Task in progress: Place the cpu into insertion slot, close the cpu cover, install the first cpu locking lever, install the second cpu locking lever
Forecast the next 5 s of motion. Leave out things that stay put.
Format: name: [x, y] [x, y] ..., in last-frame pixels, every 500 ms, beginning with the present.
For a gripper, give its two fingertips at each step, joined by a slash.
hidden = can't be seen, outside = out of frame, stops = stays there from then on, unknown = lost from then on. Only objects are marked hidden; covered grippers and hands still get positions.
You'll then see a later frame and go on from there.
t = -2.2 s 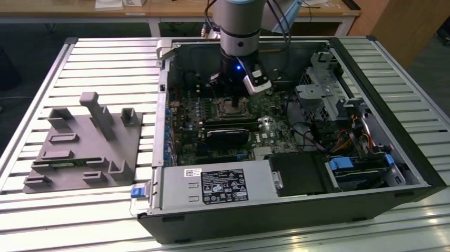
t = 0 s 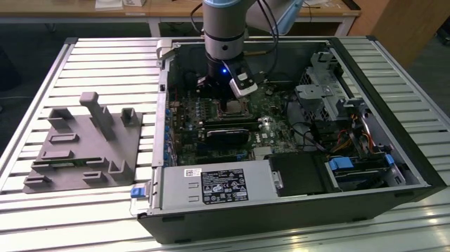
gripper: [225, 110]/[225, 110] [223, 111]/[223, 111] [223, 111]/[222, 111] [223, 112]/[222, 112] [223, 111]/[222, 111] [223, 109]/[223, 109] [223, 107]/[223, 107] [224, 107]/[224, 107] [230, 107]/[230, 107] [234, 107]/[233, 107] [234, 106]/[234, 106]

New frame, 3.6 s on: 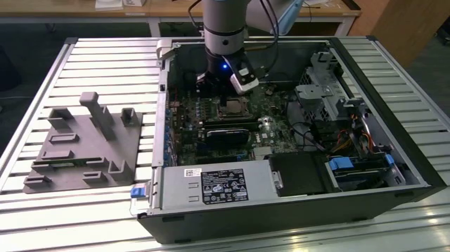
gripper: [225, 107]/[225, 107] [231, 107]/[231, 107] [234, 107]/[233, 107] [234, 105]/[234, 105] [234, 102]/[234, 102] [235, 100]/[234, 100] stops

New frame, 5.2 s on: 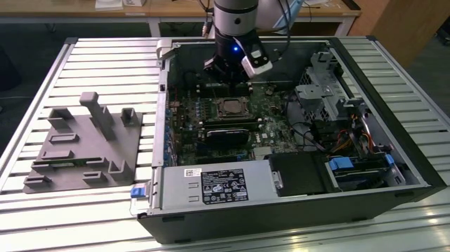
gripper: [232, 97]/[232, 97] [226, 97]/[226, 97] [222, 97]/[221, 97] [217, 98]/[217, 98] [213, 98]/[213, 98] [211, 96]/[211, 96] [210, 95]/[210, 95] [209, 91]/[208, 91] [207, 89]/[207, 89] stops

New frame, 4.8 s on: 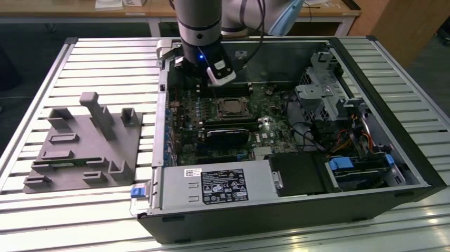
second metal CPU locking lever: [213, 89] [213, 89] [214, 88] [217, 88] [224, 90] [229, 92] stops
gripper: [207, 88]/[206, 88] [207, 88]/[207, 88] [210, 88]/[210, 88] [214, 88]/[214, 88] [219, 88]/[219, 88] [224, 88]/[223, 88] [224, 88]/[224, 88] [225, 88]/[224, 88] [227, 89]/[227, 89] [229, 91]/[228, 91] [230, 91]/[230, 91]

